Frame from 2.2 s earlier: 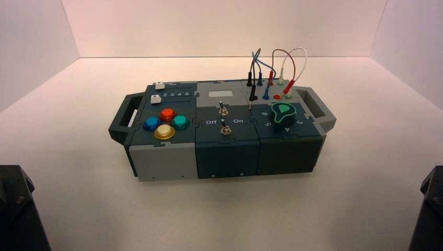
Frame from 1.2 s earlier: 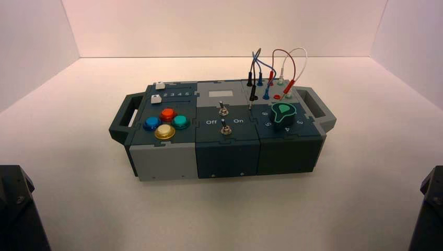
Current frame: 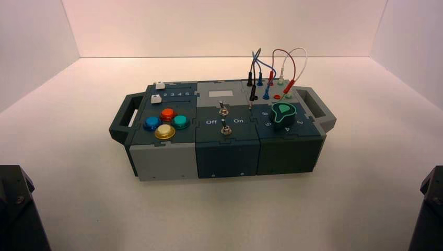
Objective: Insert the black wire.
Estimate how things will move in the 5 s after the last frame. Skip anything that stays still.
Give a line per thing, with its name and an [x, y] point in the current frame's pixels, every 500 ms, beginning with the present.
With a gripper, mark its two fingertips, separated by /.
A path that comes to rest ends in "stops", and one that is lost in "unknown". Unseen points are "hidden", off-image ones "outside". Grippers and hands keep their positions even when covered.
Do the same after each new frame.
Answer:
robot's right gripper: outside [283, 32]/[325, 47] [246, 65]/[288, 71] [232, 87]/[273, 89] [235, 93]/[275, 95] [228, 90]/[268, 92] [234, 94]/[262, 96] [243, 97]/[254, 97] [243, 81]/[254, 82] stops

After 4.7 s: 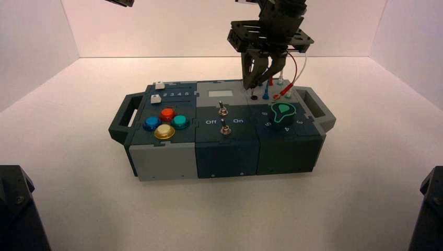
robot's right gripper: [243, 83]/[253, 82] [245, 83]/[255, 81] [245, 84]/[255, 82] [244, 85]/[254, 83] [244, 86]/[253, 84] [244, 87]/[253, 84] [246, 86]/[255, 84] [245, 87]/[255, 85] [246, 92]/[256, 89] [246, 94]/[256, 92] [243, 96]/[252, 94]

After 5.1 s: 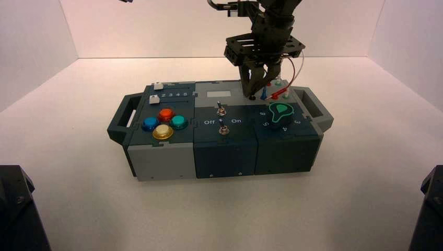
robot's right gripper: [243, 97]/[252, 94] [244, 99]/[253, 97] [237, 99]/[256, 94] [231, 97]/[257, 90] [238, 94]/[264, 86] [241, 89]/[267, 81] [252, 85]/[255, 84] [251, 86]/[253, 86] [249, 91]/[251, 91] [248, 91]/[253, 89] [238, 94]/[267, 83]

